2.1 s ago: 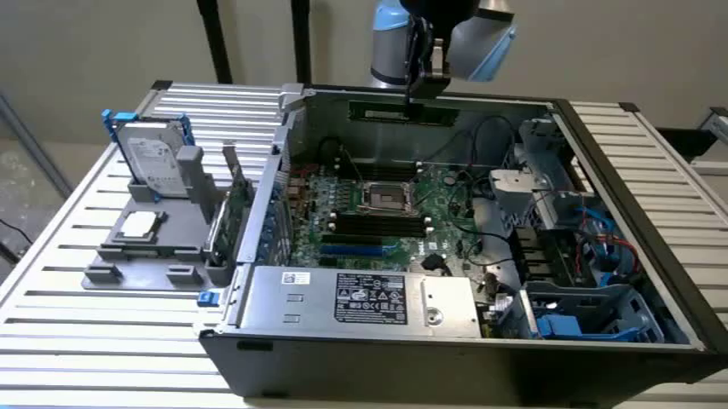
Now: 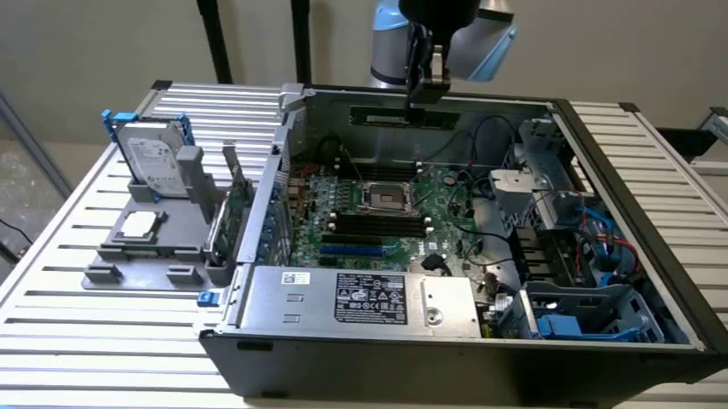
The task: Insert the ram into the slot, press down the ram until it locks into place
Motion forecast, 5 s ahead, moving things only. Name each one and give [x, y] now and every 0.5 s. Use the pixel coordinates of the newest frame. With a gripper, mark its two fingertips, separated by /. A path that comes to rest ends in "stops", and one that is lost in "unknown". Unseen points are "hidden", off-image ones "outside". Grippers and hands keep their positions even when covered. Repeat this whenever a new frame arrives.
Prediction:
green RAM stick: [404, 118] [401, 125] [398, 132] [396, 138] [394, 144] [394, 150] [393, 156] [392, 161] [391, 167] [390, 174] [389, 180]
gripper: [415, 113]/[415, 114] [414, 119]/[414, 121] [411, 126]/[411, 128] [406, 133]/[407, 134] [404, 138]/[405, 140] [403, 144]/[403, 146] [402, 150]/[402, 151] [401, 155]/[401, 157] [400, 161]/[400, 162] [399, 167]/[399, 169] [398, 174]/[399, 175]

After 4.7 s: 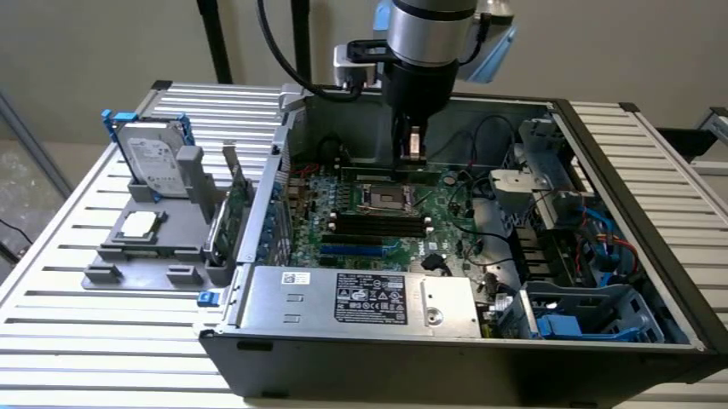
green RAM stick: [390, 176] [389, 183] [388, 189] [387, 194] [386, 200] [386, 206] [383, 210] stops
gripper: [399, 170]/[399, 171] [398, 176]/[398, 178] [397, 182]/[397, 184] [397, 188]/[397, 189] [395, 192]/[395, 194] [393, 197]/[393, 198] [390, 201]/[390, 203] stops

